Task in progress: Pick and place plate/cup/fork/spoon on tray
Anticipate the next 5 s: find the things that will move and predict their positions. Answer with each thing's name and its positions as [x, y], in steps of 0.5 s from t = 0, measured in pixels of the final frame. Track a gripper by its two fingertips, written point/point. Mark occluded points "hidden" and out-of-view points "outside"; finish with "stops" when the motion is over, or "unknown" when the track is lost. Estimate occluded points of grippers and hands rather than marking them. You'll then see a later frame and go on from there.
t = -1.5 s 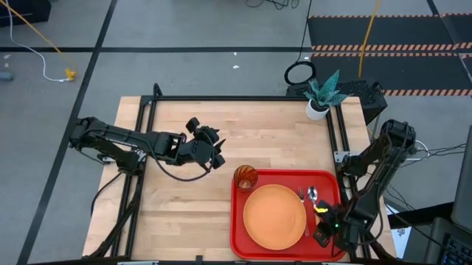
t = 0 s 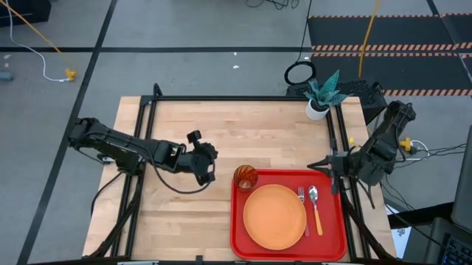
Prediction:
robot's left gripper: [217, 152]/[217, 152] [214, 143]/[214, 143] [205, 140]/[205, 141] [205, 141]/[205, 142] [205, 141]/[205, 142] [205, 141]/[205, 142] [205, 140]/[205, 141] [197, 143]/[197, 143] [193, 145]/[193, 145] [188, 144]/[188, 144] [182, 142]/[182, 142]
robot's right gripper: [308, 166]/[308, 166] [308, 164]/[308, 164] [301, 168]/[301, 168] [295, 170]/[295, 170] [292, 163]/[292, 163] [296, 161]/[296, 161] stops

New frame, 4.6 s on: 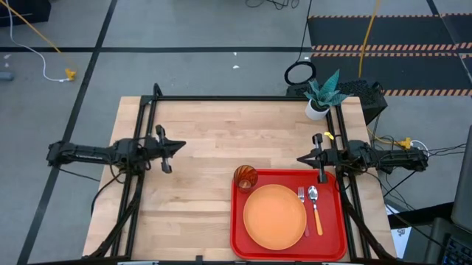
robot's left gripper: [186, 143]/[186, 143] [181, 141]/[181, 142] [183, 144]/[183, 144] [185, 153]/[185, 154] stops

